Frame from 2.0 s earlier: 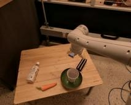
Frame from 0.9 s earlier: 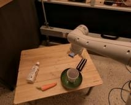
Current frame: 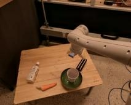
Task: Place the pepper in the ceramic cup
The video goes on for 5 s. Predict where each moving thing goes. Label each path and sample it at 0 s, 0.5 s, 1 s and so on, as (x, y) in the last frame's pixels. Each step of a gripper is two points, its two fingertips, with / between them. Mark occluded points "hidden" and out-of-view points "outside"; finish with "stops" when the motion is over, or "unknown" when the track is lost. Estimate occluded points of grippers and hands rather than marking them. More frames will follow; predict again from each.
robot's right gripper: (82, 58)/(68, 54) (76, 56)/(62, 54) (67, 55)/(54, 58) (62, 56)/(50, 62) (58, 58)/(48, 67) (54, 60)/(47, 71) (49, 69)/(44, 82) (46, 68)/(43, 81) (45, 73)/(43, 86) (46, 76)/(44, 91) (46, 78)/(45, 91)

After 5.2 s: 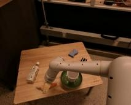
orange carrot-shaped pepper: (47, 87) (47, 87) (47, 88) (49, 89) (50, 79) (52, 67) (56, 57) (67, 57) (70, 59) (69, 64) (69, 69)
robot's right gripper: (45, 79)/(45, 93) (44, 81)/(43, 95) (43, 84)/(42, 93) (44, 89)/(44, 90) (44, 85)/(44, 86) (45, 71)/(44, 72) (54, 55)/(54, 56) (69, 54)/(69, 55) (71, 56)/(70, 56) (70, 60)/(67, 64) (72, 60)/(67, 71)

